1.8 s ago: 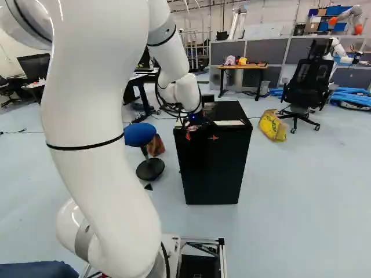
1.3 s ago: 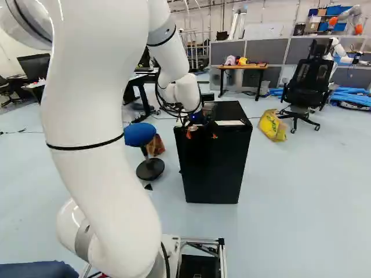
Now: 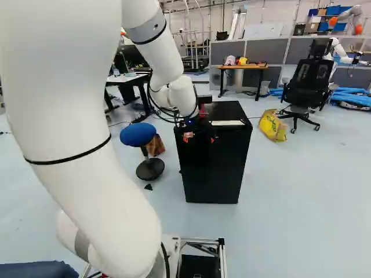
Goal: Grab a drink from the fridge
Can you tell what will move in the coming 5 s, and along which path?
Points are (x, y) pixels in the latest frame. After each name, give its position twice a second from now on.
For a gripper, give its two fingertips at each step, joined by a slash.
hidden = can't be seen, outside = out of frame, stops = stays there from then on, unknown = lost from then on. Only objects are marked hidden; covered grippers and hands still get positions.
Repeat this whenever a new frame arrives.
robot gripper: (186, 141)/(213, 140) (184, 137)/(210, 137) (182, 131)/(209, 132) (183, 120)/(208, 121) (185, 109)/(208, 110) (187, 105)/(210, 106) (189, 105)/(212, 106) stops

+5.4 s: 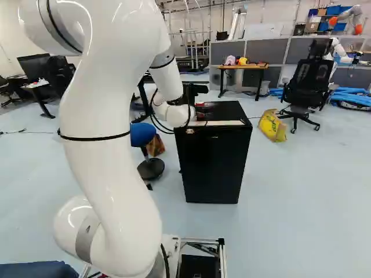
red drink can: (200, 109) (200, 109) (200, 108) (200, 105) (199, 104) (196, 105) (191, 109) (182, 117) (174, 127) (170, 135) (169, 137)
robot gripper: (191, 107)/(212, 107) (194, 107)/(207, 108) (195, 107)/(205, 107) (195, 103)/(205, 103) (194, 102)/(204, 102) (191, 104)/(201, 104) (186, 107)/(196, 107) (177, 115)/(188, 115) (168, 125)/(180, 125) (163, 133)/(176, 133) (163, 136)/(176, 136)

